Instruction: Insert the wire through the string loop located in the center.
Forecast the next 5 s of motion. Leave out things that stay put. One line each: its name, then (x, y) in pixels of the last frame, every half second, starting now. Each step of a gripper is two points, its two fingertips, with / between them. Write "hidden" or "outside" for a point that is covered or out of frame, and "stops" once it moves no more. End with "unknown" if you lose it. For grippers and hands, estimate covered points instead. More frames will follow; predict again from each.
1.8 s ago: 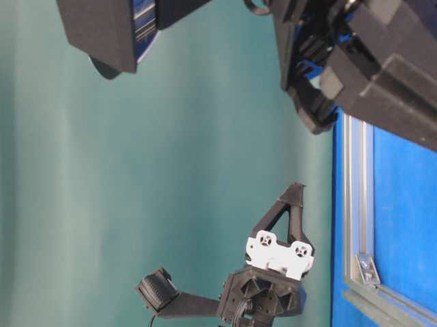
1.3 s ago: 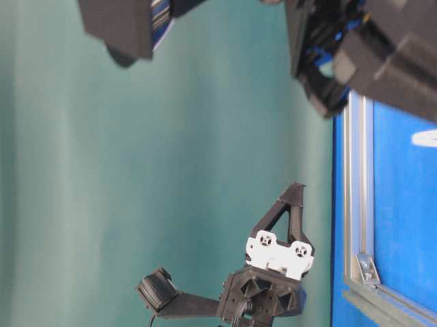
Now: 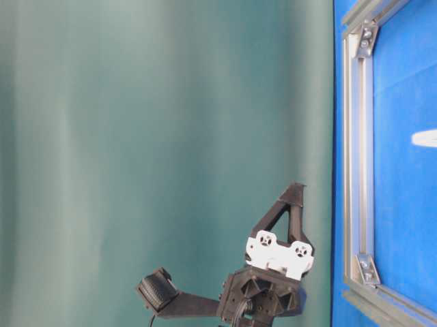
black USB cable: hidden (433, 66) (429, 76) (428, 76) (428, 76) (429, 77) (433, 124) (436, 184) stops
left gripper: (301, 185)/(296, 183) (301, 185)/(296, 183) (301, 185)/(296, 183) (301, 185)/(296, 183) (301, 185)/(296, 183) (301, 185)/(296, 183) (301, 185)/(296, 183) (302, 185)/(297, 183) (326, 178)/(319, 175) (390, 177)/(379, 173) (404, 176)/(381, 173)
right gripper: outside (432, 20)/(426, 22) (426, 25)/(419, 28) (426, 25)/(419, 28) (426, 25)/(420, 28) (427, 25)/(420, 28) (432, 71)/(425, 75) (436, 127)/(427, 131) stops

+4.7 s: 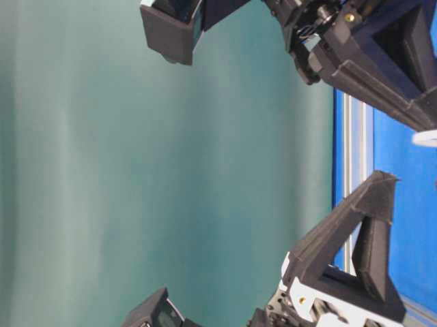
black USB cable: (436, 184) (436, 184) (436, 184) (436, 184) hidden hidden hidden hidden (434, 179) (433, 174) (431, 188)
left gripper: (394, 177)/(382, 173) (410, 176)/(380, 172) (424, 178)/(386, 175) (435, 191)/(427, 187) (436, 188)/(436, 183) (436, 187)/(436, 181) (436, 191)/(436, 186) (436, 203)/(436, 199) (436, 210)/(436, 207) (436, 211)/(436, 208) (436, 246)/(434, 243)
right gripper: (436, 127)/(427, 131) (436, 127)/(427, 131) (436, 127)/(427, 131) (436, 127)/(427, 131) (436, 127)/(427, 131) (436, 127)/(427, 131) (435, 128)/(427, 131) (435, 128)/(426, 132) (435, 126)/(425, 132) (436, 116)/(422, 134) (436, 109)/(418, 138)

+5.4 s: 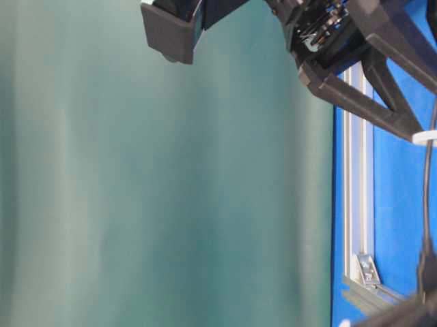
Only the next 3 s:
black USB cable: (427, 218) (429, 280) (427, 289) hidden hidden hidden hidden
right gripper: (436, 109)/(419, 138) (436, 109)/(419, 138) (436, 109)/(419, 138) (436, 109)/(419, 137) (436, 108)/(419, 137) (417, 98)/(383, 128) (365, 89)/(329, 117)

